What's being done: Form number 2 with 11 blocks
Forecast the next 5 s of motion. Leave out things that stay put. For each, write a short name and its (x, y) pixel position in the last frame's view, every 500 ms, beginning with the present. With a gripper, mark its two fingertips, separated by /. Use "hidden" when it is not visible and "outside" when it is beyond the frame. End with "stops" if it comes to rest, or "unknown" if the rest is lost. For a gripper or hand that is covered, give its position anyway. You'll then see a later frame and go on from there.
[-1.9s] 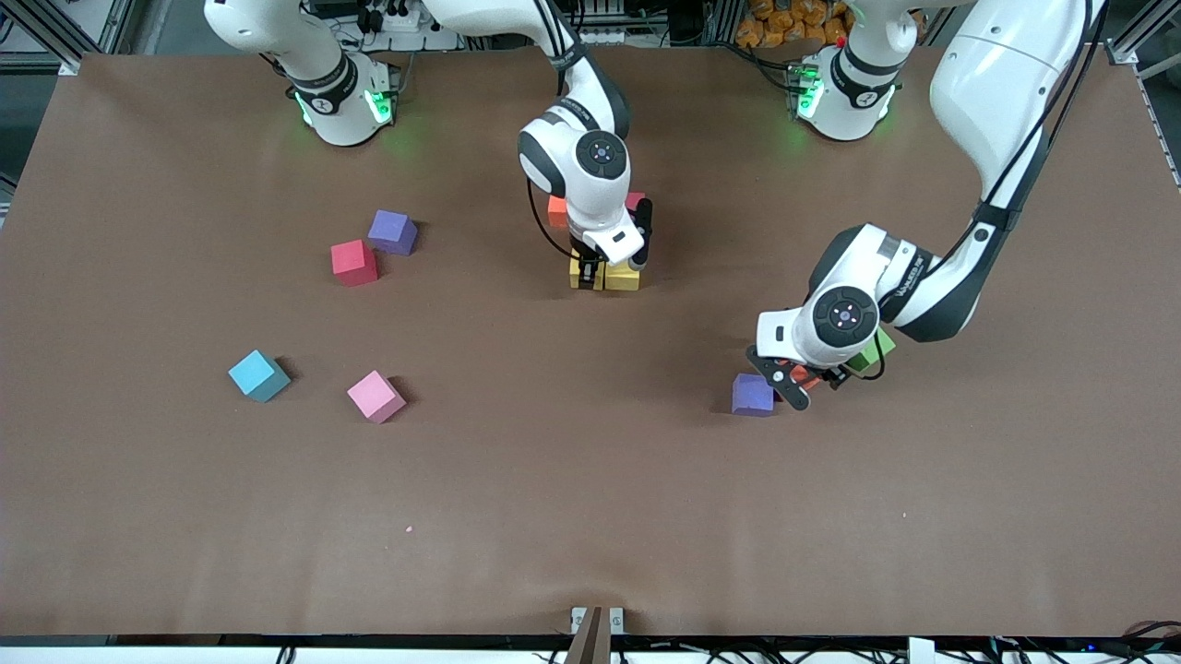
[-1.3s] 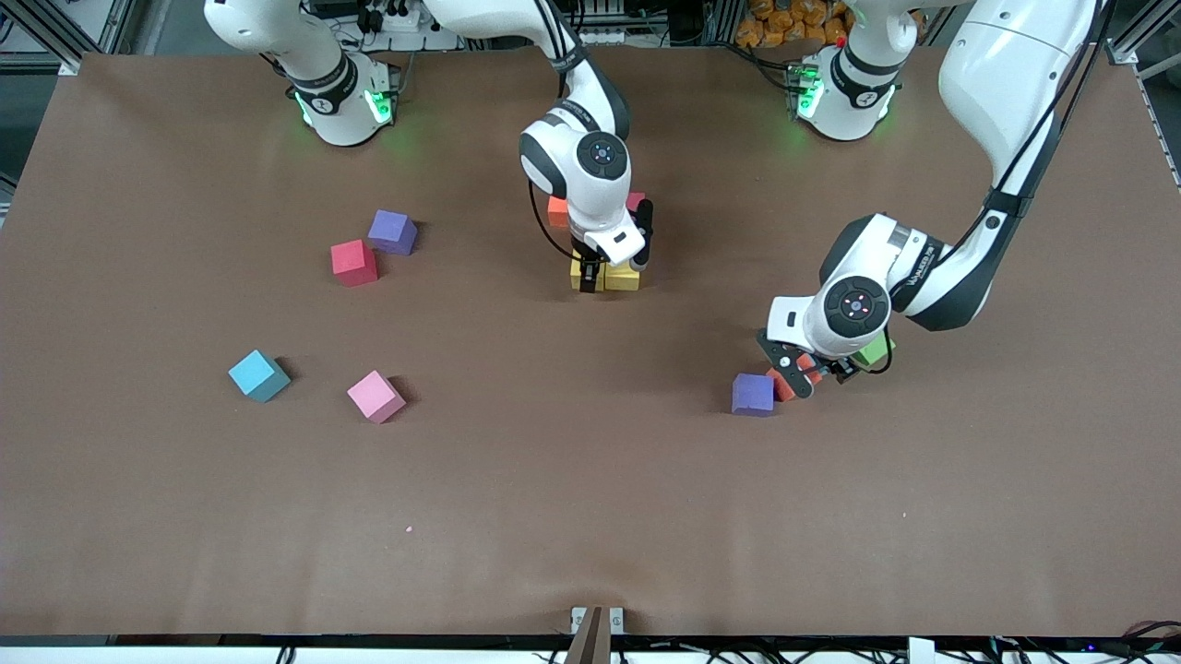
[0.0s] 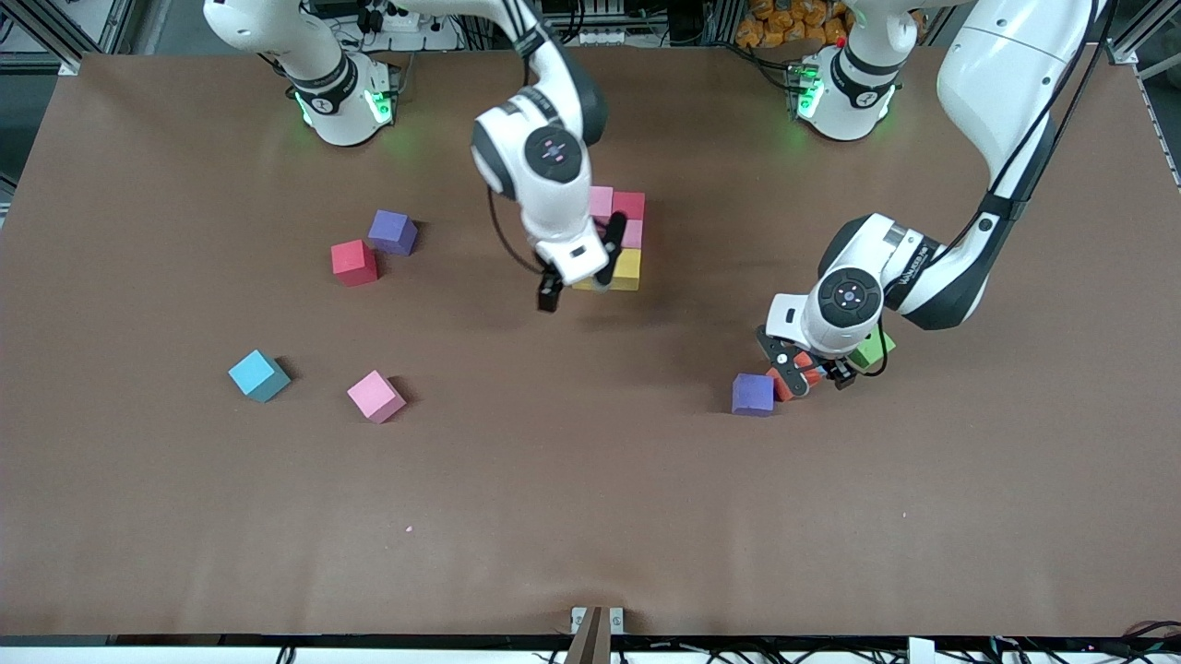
pink block: (376, 397) (376, 397) (376, 397) (376, 397) (376, 397) (376, 397) (376, 397) (372, 402) (358, 407) stops
teal block: hidden hidden hidden hidden (808, 356) (760, 326) (685, 284) hidden (546, 236) (544, 241) (545, 249)
orange block: (795, 378) (795, 378) (795, 378) (795, 378) (784, 378) (770, 370) stops
robot's left gripper: (803, 333)/(831, 374) (802, 331)/(830, 372) (805, 331)/(832, 372) (810, 339)/(834, 374) (814, 346)/(830, 370) (760, 306)/(781, 329) (668, 264)/(697, 276) (605, 233)/(635, 228) (546, 234)/(565, 213) (540, 248)/(549, 223) (533, 257)/(538, 232)
robot's right gripper: (553, 304)/(566, 259) (443, 370)/(470, 326) (337, 408)/(370, 365) (357, 413)/(390, 374) (354, 414)/(388, 376) (354, 412)/(388, 375) (355, 413)/(389, 376) (362, 410)/(383, 387) (335, 413)/(358, 390) stops

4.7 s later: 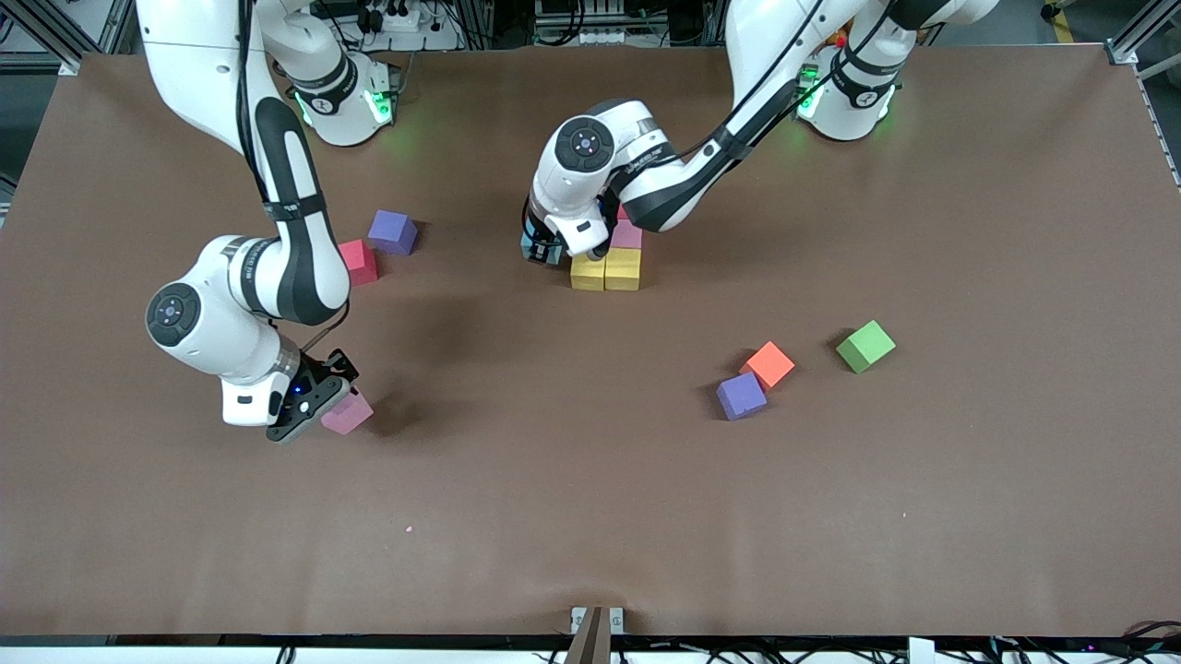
pink block: (343, 408) (356, 405) (368, 402) (377, 399) (380, 398) (385, 397) (399, 393) (412, 389) (447, 366) (493, 334) (528, 321)
teal block: (543, 245) (546, 251) (552, 257) (556, 262) (557, 265) stops
robot's left gripper: (535, 254)/(542, 228) (535, 263)/(541, 238) (543, 266)/(549, 242) (552, 271)/(556, 246) (552, 275)/(556, 251) (551, 280)/(555, 255) (554, 290)/(559, 255) (547, 298)/(553, 254) (585, 332)/(596, 286) (639, 366)/(669, 329) (671, 369)/(718, 354)
robot's right gripper: (327, 413)/(353, 392) (338, 408)/(365, 389) (350, 403)/(376, 384) (362, 399)/(388, 382) (362, 399)/(389, 382) (366, 398)/(393, 381) (378, 393)/(406, 378) (395, 386)/(424, 374) (419, 372)/(448, 366) (479, 333)/(509, 330) (510, 314)/(539, 311)

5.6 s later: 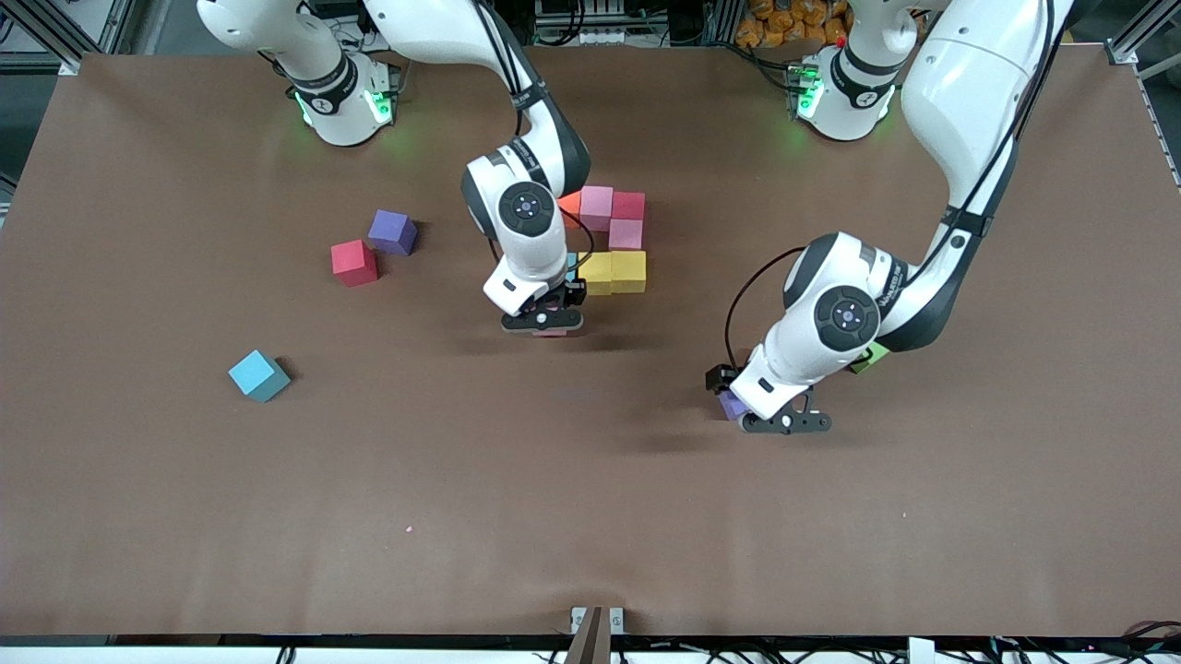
robot's left gripper: (718, 391)/(770, 391) (724, 402)/(775, 405) (719, 403)/(768, 400) (719, 402)/(768, 396) (716, 400)/(763, 391) (711, 394)/(750, 385) (718, 400)/(760, 391) (724, 402)/(760, 393) (720, 401)/(748, 394) (627, 382)/(655, 377) (550, 361)/(578, 358)
robot's right gripper: (533, 310)/(562, 308) (542, 304)/(570, 302) (542, 302)/(571, 300) (541, 301)/(569, 299) (541, 301)/(570, 299) (542, 300)/(570, 299) (535, 298)/(581, 296) (508, 302)/(558, 303) (431, 337)/(482, 349) (293, 374)/(333, 404) (229, 380)/(260, 416)

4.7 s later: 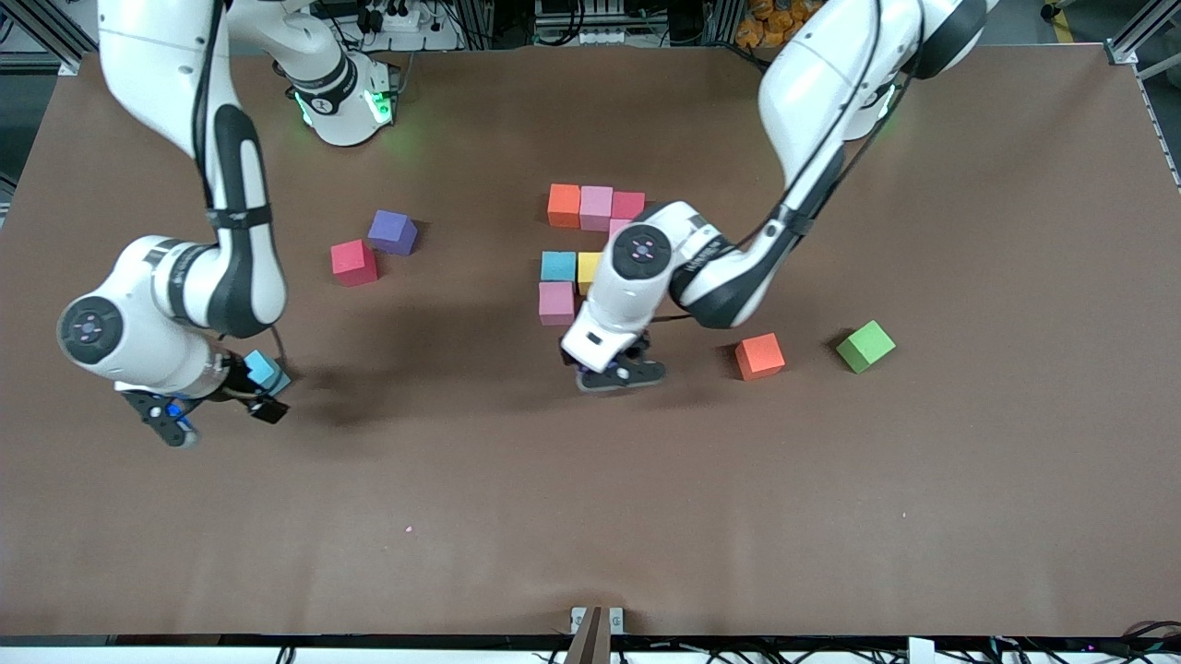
light blue block: (258, 376) (258, 376) (259, 376) (262, 376) (262, 376) (262, 376) (265, 380) (280, 386) (335, 384) (410, 375) (481, 359)
robot's left gripper: (582, 368)/(611, 365) (539, 356)/(567, 354) (544, 345)/(571, 341) (547, 341)/(574, 337) (543, 334)/(570, 332) (544, 334)/(571, 333) (542, 333)/(573, 332) (518, 322)/(567, 323) (533, 331)/(585, 329) (627, 356)/(681, 348) (707, 350)/(759, 337)
robot's right gripper: (249, 375)/(283, 409) (217, 376)/(246, 413) (230, 366)/(253, 405) (246, 361)/(271, 397) (248, 356)/(276, 389) (253, 360)/(275, 385) (258, 365)/(276, 385) (271, 371)/(289, 392) (323, 374)/(342, 396) (404, 361)/(422, 383) (478, 342)/(495, 366)

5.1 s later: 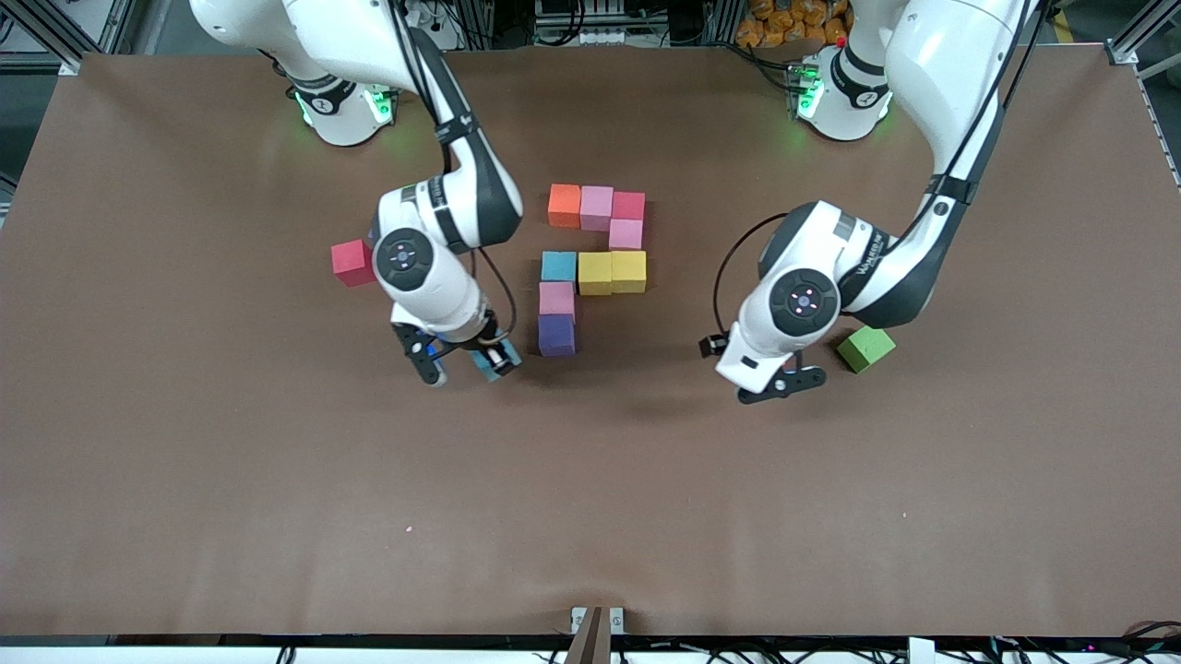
light blue block: (495, 356) (554, 343) (571, 335) (584, 331) stops
orange block: hidden (758, 356) (758, 356) (757, 356) (752, 357) (747, 358) (736, 360) (720, 356) (699, 351) (678, 347) (656, 343)
robot's left gripper: (719, 351)/(770, 337) (752, 367)/(800, 349) (752, 369)/(797, 349) (746, 368)/(790, 348) (742, 364)/(780, 347) (742, 362)/(769, 349) (724, 364)/(746, 347) (710, 366)/(727, 343) (677, 356)/(688, 330) (658, 356)/(661, 328) (644, 354)/(643, 326)
robot's right gripper: (494, 339)/(509, 363) (552, 322)/(565, 348) (584, 304)/(593, 332) (586, 309)/(591, 338) (597, 313)/(600, 342) (601, 316)/(603, 344) (598, 317)/(600, 345) (597, 318)/(599, 345) (596, 318)/(599, 346) (595, 320)/(597, 348) (594, 311)/(597, 356)

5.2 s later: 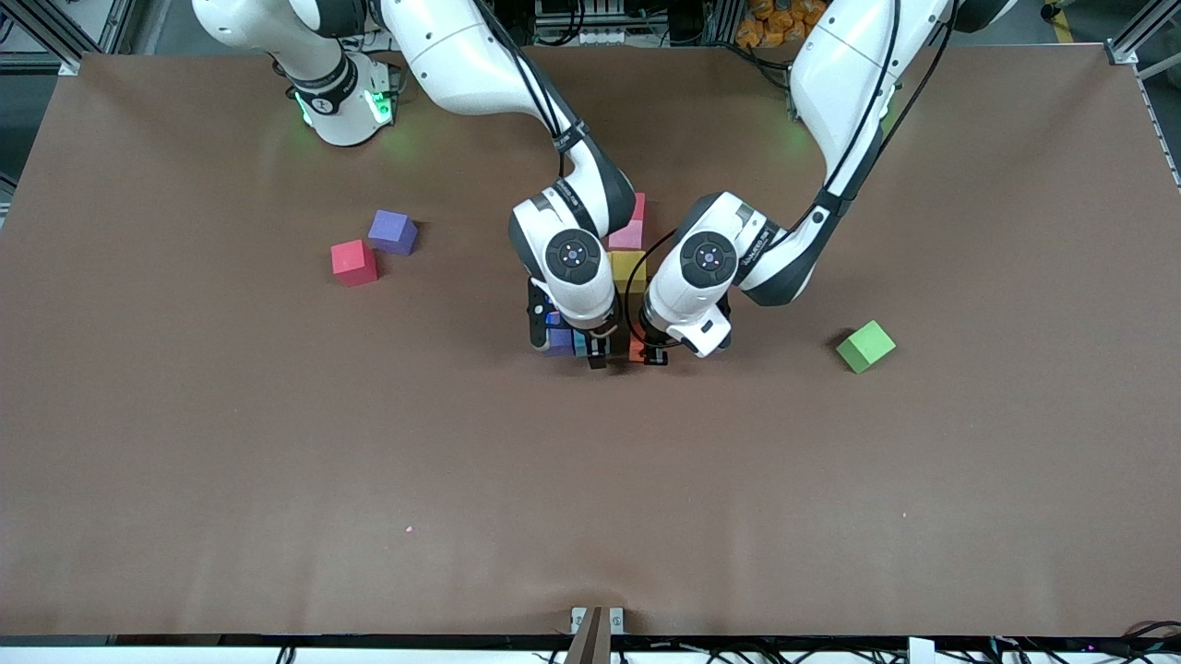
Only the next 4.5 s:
robot's left gripper: (645, 355)/(643, 327) (644, 357)/(640, 329) (643, 359)/(638, 332) (630, 358)/(625, 330) (625, 357)/(620, 330) stops
robot's right gripper: (595, 311)/(599, 356) (596, 313)/(601, 358) (582, 312)/(587, 359) (544, 313)/(554, 362) (460, 349)/(471, 401) (356, 388)/(370, 439) (322, 386)/(350, 432) (273, 371)/(313, 406) (203, 347)/(254, 372) (160, 309)/(220, 321)

